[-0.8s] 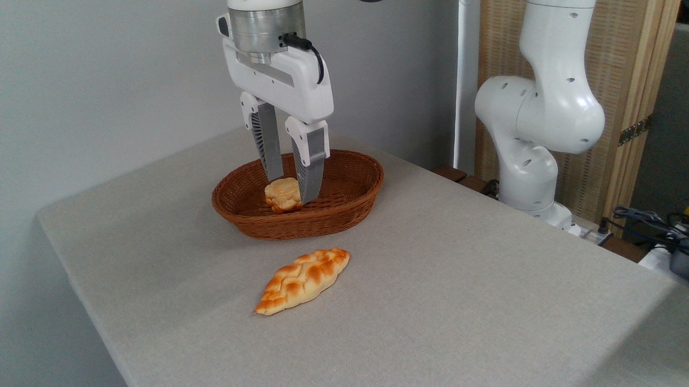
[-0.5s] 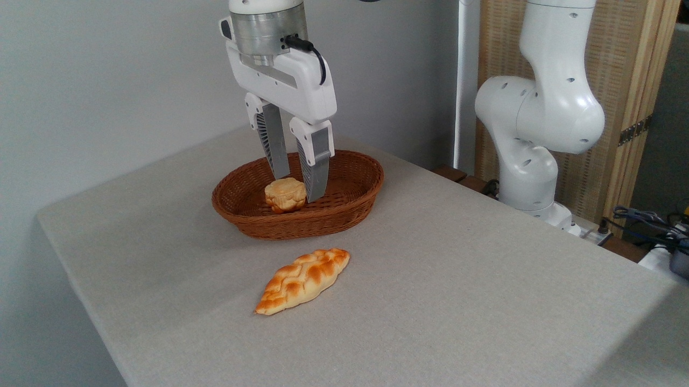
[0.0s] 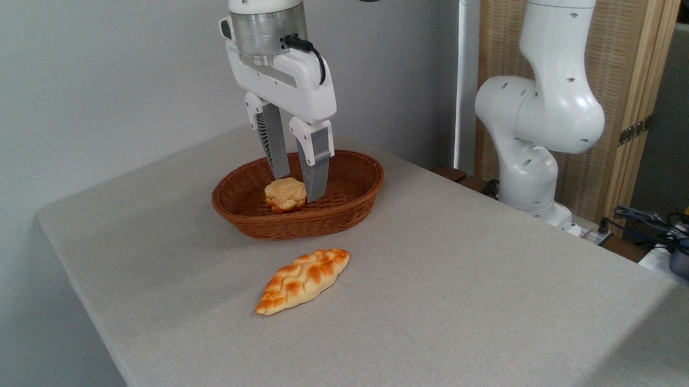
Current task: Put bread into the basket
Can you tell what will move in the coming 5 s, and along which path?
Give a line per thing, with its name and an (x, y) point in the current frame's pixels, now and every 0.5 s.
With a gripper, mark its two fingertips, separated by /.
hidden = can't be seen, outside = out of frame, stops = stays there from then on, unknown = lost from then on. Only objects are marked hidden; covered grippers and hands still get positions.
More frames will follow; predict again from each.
long braided bread: (303, 281) (303, 281) (303, 281) (303, 281) (303, 281) (303, 281) (300, 278) (281, 259) (283, 195) (303, 174) (307, 177)
robot gripper: (282, 177)/(315, 200) (282, 182)/(317, 203) (285, 213)/(318, 237) (287, 243)/(319, 269) (287, 260)/(317, 288) (290, 266)/(318, 292) (290, 267)/(312, 288) (274, 246)/(295, 267) (278, 186)/(293, 203) (300, 169)/(309, 184) (301, 167)/(311, 185)

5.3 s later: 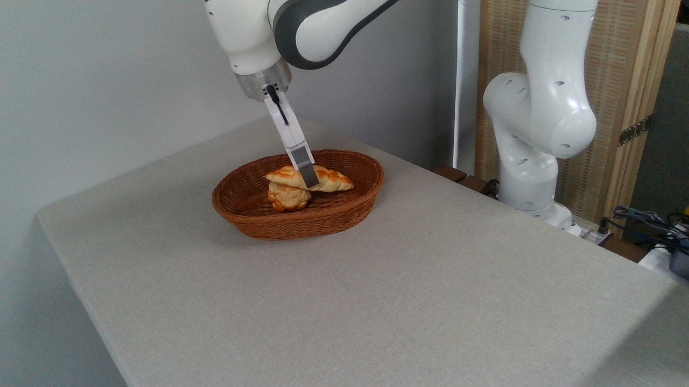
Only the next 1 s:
robot gripper: (301, 167)/(312, 186) (274, 157)/(294, 183) (276, 175)/(303, 201)

